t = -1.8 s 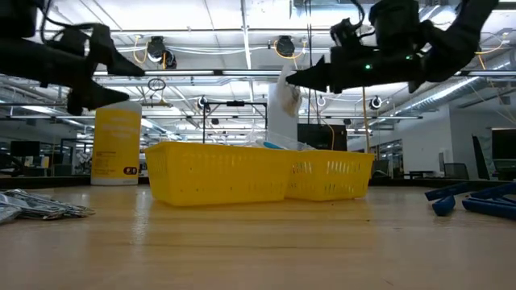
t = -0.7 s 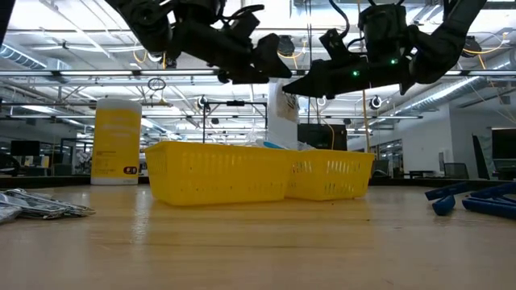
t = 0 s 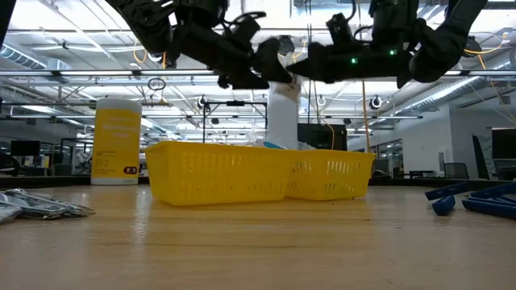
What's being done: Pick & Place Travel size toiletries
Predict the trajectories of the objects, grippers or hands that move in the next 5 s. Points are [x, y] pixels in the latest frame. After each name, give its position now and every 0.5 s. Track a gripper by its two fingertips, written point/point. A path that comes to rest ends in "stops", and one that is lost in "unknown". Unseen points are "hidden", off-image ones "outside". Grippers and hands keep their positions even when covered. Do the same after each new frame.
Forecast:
white printed sachet: [288, 79] [289, 73] [288, 75] [288, 77] [267, 95] [245, 124] hidden hidden hidden hidden hidden
robot's left gripper: [271, 86]/[292, 80] [272, 87]/[292, 81] [270, 93]/[287, 90] [278, 89]/[280, 89] [255, 99]/[255, 99] [234, 139]/[235, 139] [228, 149]/[232, 148] [212, 152]/[232, 147] [245, 132]/[262, 122] [257, 122]/[272, 112] [260, 120]/[274, 112]
robot's right gripper: [290, 69]/[290, 69] [289, 62]/[289, 62] [287, 64]/[287, 64] [287, 67]/[287, 67] [282, 76]/[285, 78] [289, 78]/[296, 80] [290, 82]/[297, 84] [292, 87]/[298, 88] [328, 146]/[338, 146] [334, 175]/[344, 173] [343, 177]/[344, 177]

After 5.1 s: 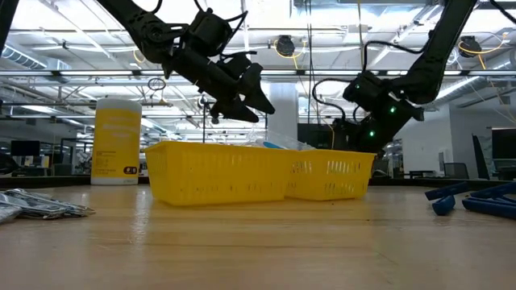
off-white wrapped soap: hidden [290, 118] [296, 100] [274, 115] [253, 130] [238, 142] hidden hidden hidden hidden hidden
white soap in clear wrapper: hidden hidden hidden hidden hidden hidden hidden hidden hidden [303, 138] [296, 116]
robot's left gripper: [261, 120]/[274, 112] [268, 115]/[279, 110] [275, 109]/[283, 109] [278, 107]/[280, 108] [245, 115]/[245, 115] [226, 143]/[228, 143] [222, 148]/[231, 149] [229, 131]/[248, 128] [240, 122]/[258, 121] stops
robot's right gripper: [339, 175]/[340, 175] [313, 111]/[313, 111] [316, 96]/[316, 96] [317, 98]/[317, 98] [321, 107]/[323, 114] [321, 111]/[326, 118] [326, 123]/[331, 130] [330, 165]/[334, 170] [327, 168]/[328, 170] [321, 148]/[321, 148] [310, 102]/[310, 102]

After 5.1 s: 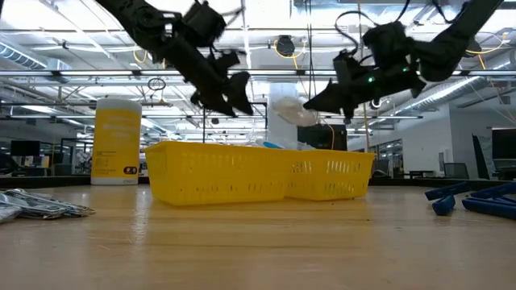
white soap in clear wrapper: [294, 111] [274, 125] [253, 140] [249, 143] stops
robot's left gripper: [237, 114]/[253, 112] [225, 100]/[239, 97] [227, 97]/[239, 94] [226, 98]/[239, 95] [225, 100]/[237, 97] [237, 78]/[248, 73] [221, 73]/[233, 67] [185, 93]/[198, 81] [190, 100]/[201, 84] [188, 106]/[199, 91] [186, 111]/[198, 97]
robot's right gripper: [307, 104]/[307, 104] [280, 109]/[280, 109] [261, 132]/[261, 132] [264, 135]/[269, 139] [278, 93]/[283, 104] [344, 57]/[338, 73] [374, 44]/[362, 62] [405, 36]/[379, 61] [445, 137]/[413, 144] [465, 188]/[426, 188] [471, 218]/[450, 215]

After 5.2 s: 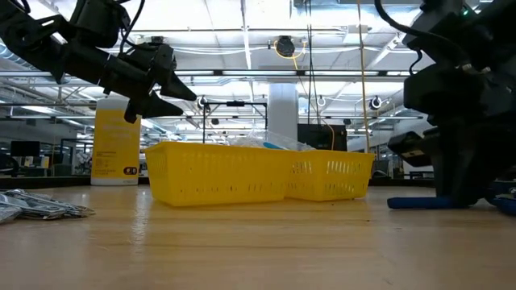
blue disposable razor: [440, 201] [401, 123] [370, 94] [340, 64] [321, 46] [320, 46] [299, 59] [246, 91] [203, 117] hidden hidden
robot's left gripper: [186, 111]/[198, 97] [185, 113]/[197, 100] [223, 90]/[229, 73] [293, 34]/[305, 18] [303, 28]/[313, 9] [311, 35]/[320, 16] [316, 33]/[322, 23] [291, 38]/[291, 37] [198, 113]/[199, 113] [191, 136]/[196, 135] [187, 133]/[208, 126]
robot's right gripper: [459, 215]/[455, 215] [409, 129]/[406, 130] [328, 43]/[327, 44] [320, 48]/[319, 48] [320, 50]/[320, 51] [320, 50]/[320, 51] [320, 52]/[320, 53] [322, 55]/[318, 64] [328, 46]/[321, 62] [327, 47]/[321, 62] [329, 53]/[322, 67]

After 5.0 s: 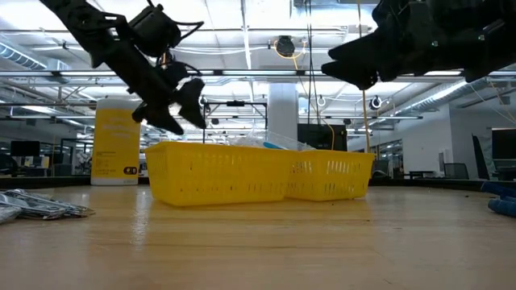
blue disposable razor: [503, 190] [503, 190] [503, 190] [429, 195] [426, 194] [422, 196] [419, 195] [419, 195] [422, 196] [426, 196] [400, 142]
blue disposable razor: [506, 207] [506, 207] [506, 207] [466, 213] stops
robot's left gripper: [187, 133]/[208, 126] [210, 99]/[231, 88] [215, 95]/[234, 81] [215, 95]/[234, 81] [214, 96]/[234, 81] [214, 96]/[234, 81] [214, 96]/[234, 81] [214, 96]/[234, 81] [214, 96]/[234, 81] [213, 98]/[232, 84] [215, 104]/[232, 87]
robot's right gripper: [329, 53]/[322, 67] [421, 116]/[402, 127] outside/[474, 190] [439, 192]/[427, 181] [434, 192]/[413, 174] [412, 182]/[390, 167] [436, 192]/[412, 187] [383, 166]/[386, 163] [427, 199]/[401, 190] [458, 216]/[445, 213] [436, 164]/[434, 165]

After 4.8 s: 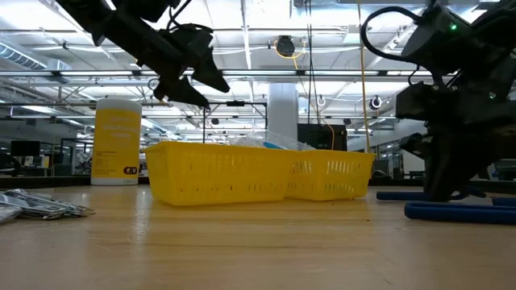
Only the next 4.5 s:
blue disposable razor: [430, 195] [356, 63] [352, 51] [352, 53] [348, 55] [339, 58] [242, 78] [195, 131] hidden hidden
robot's left gripper: [212, 104]/[230, 90] [237, 112]/[256, 93] [299, 56]/[316, 36] [336, 45]/[355, 21] [343, 35]/[352, 22] [338, 37]/[340, 35] [248, 65]/[250, 65] [200, 129]/[202, 130] [193, 135]/[203, 136] [197, 124]/[217, 125]
robot's right gripper: [445, 207]/[443, 207] [361, 74]/[360, 74] [349, 60]/[349, 60] [349, 58]/[348, 59] [349, 58]/[348, 58] [349, 57]/[346, 63] [355, 50]/[345, 66] [354, 53]/[345, 67] [354, 55]/[345, 68] [362, 61]/[349, 73]

